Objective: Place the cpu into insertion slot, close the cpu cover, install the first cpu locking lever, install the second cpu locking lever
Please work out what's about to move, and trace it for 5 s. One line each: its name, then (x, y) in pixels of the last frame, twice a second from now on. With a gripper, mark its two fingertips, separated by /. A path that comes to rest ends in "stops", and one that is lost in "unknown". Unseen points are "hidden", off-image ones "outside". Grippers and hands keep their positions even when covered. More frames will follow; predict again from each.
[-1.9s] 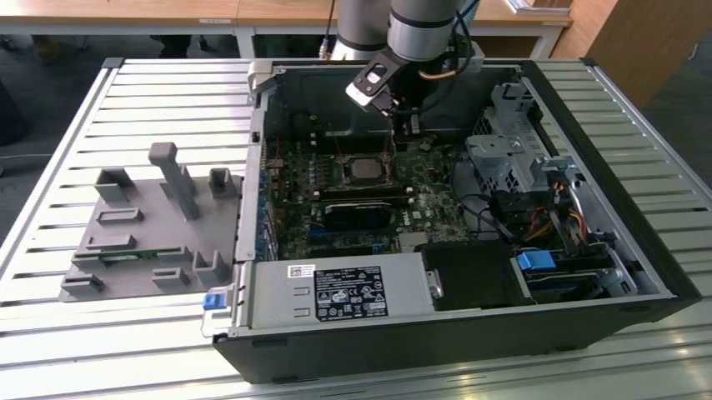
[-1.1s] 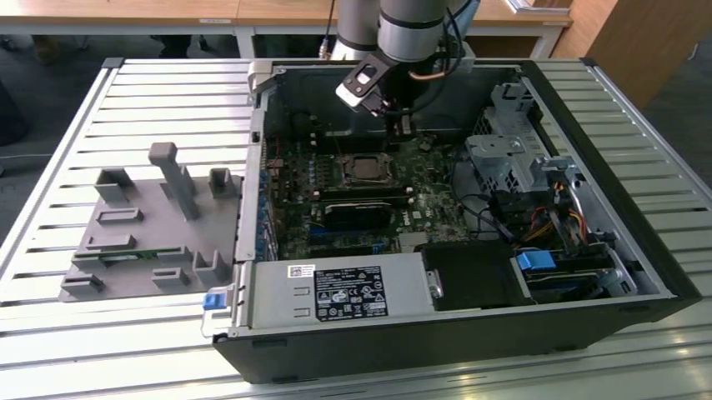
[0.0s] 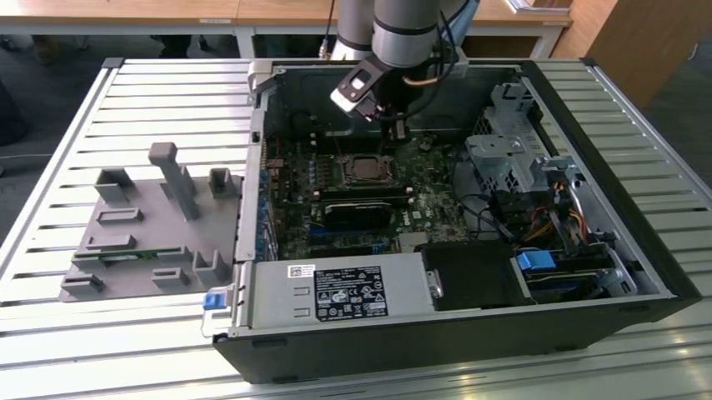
metal cpu locking lever: (382, 159) (381, 159) (380, 159) (379, 160) (378, 160) (378, 161) (377, 161) (376, 162) (373, 164) (370, 167) (368, 170)
gripper: (386, 157)/(386, 157) (385, 159)/(385, 158) (381, 159)/(381, 159) (379, 160)/(379, 159) (378, 161)/(378, 160) (378, 161)/(378, 161) (378, 162)/(378, 162) (375, 163)/(375, 163) (371, 164)/(371, 164) (366, 166)/(366, 166) (361, 167)/(361, 167)

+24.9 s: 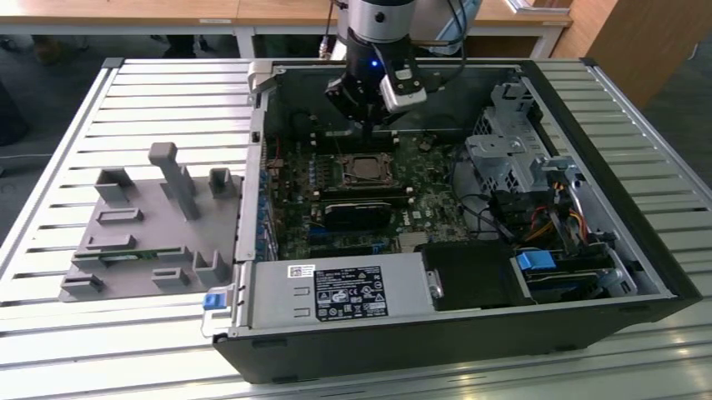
gripper: (365, 143)/(365, 143) (365, 143)/(365, 143) (365, 143)/(365, 143) (365, 144)/(364, 144) (364, 144)/(364, 144) (361, 143)/(361, 144) (352, 143)/(352, 143) (351, 144)/(351, 144) (343, 144)/(343, 144) (334, 145)/(334, 145) (327, 145)/(327, 145)

